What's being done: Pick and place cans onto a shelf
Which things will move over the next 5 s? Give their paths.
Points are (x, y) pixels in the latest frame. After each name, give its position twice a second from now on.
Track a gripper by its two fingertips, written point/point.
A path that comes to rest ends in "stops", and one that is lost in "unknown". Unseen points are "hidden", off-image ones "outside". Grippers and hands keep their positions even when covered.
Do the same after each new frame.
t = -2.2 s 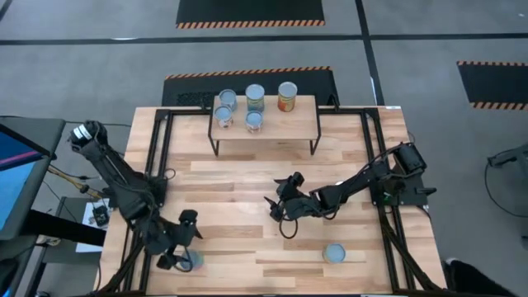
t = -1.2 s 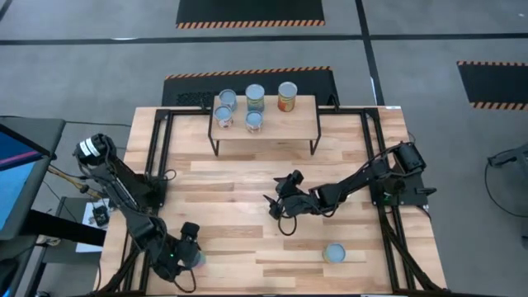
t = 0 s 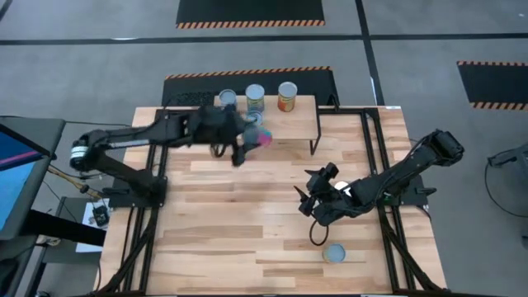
pink and teal can: (259, 137) (268, 129) (277, 121) stops
robot's left gripper: (257, 129)/(261, 145) (277, 110)/(282, 124) (279, 109)/(284, 122) (280, 112)/(286, 126) (282, 110)/(287, 126) (287, 106)/(292, 124) (286, 132)/(288, 151) (255, 173)/(257, 190) (250, 178)/(252, 194) stops
robot's right gripper: (294, 185)/(305, 170) (303, 183)/(315, 169) (304, 186)/(316, 172) (304, 187)/(316, 172) (304, 186)/(316, 172) (305, 187)/(318, 173) (308, 189)/(321, 175) (309, 194)/(320, 178) (332, 191)/(346, 176) (337, 192)/(352, 178) (336, 196)/(349, 181)

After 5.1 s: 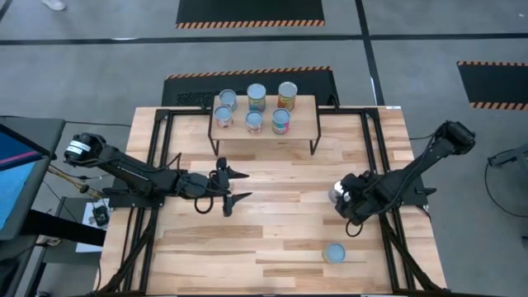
tall teal and orange can: (339, 191) (329, 169) (318, 134) (310, 108) (306, 100) stops
robot's right gripper: (336, 196)/(349, 182) (331, 190)/(341, 177) (317, 139)/(327, 124) (309, 109)/(319, 97) (304, 104)/(314, 92) (300, 108)/(309, 95) (300, 107)/(311, 94) (303, 103)/(317, 89) (312, 142)/(324, 125) (308, 199)/(317, 180) (317, 241)/(324, 221)

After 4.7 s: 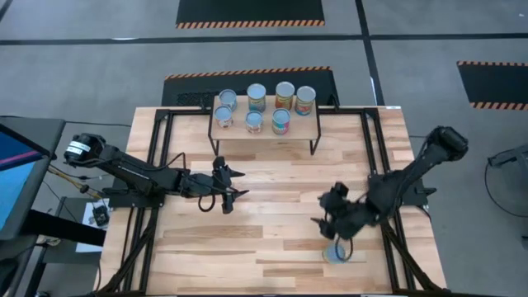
short yellow can: (334, 253) (334, 253) (334, 253) (334, 253) (334, 253) (333, 252) (333, 229) (319, 173) (308, 137) (303, 124) (303, 123)
robot's left gripper: (245, 175)/(249, 190) (245, 166)/(250, 181) (248, 163)/(252, 178) stops
robot's right gripper: (311, 218)/(318, 198) (321, 254)/(326, 232) (333, 263)/(338, 241) (332, 264)/(337, 242) (331, 262)/(336, 240) (329, 261)/(332, 238) (334, 246)/(337, 229) (315, 176)/(320, 161) (299, 136)/(305, 121) (299, 132)/(304, 119) (298, 128)/(305, 110)

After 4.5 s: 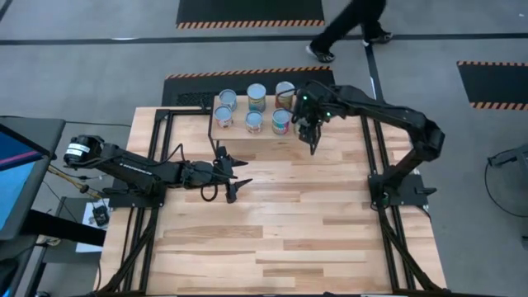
robot's left gripper: (248, 163)/(252, 178) (248, 163)/(252, 178) (249, 166)/(252, 182) (224, 161)/(227, 174) (210, 156)/(210, 156) (207, 155)/(207, 155) (210, 157)/(210, 157) (210, 157)/(210, 157) (214, 161)/(214, 161) (205, 158)/(205, 158) (205, 169)/(205, 169)
robot's right gripper: (299, 132)/(304, 119) (298, 128)/(305, 110) (297, 138)/(307, 120) (290, 186)/(294, 169) (308, 167)/(308, 166) (325, 168)/(325, 168) (332, 173)/(332, 173) (331, 175)/(330, 175) (329, 178)/(329, 177) (329, 184)/(328, 182) (329, 187)/(329, 185)

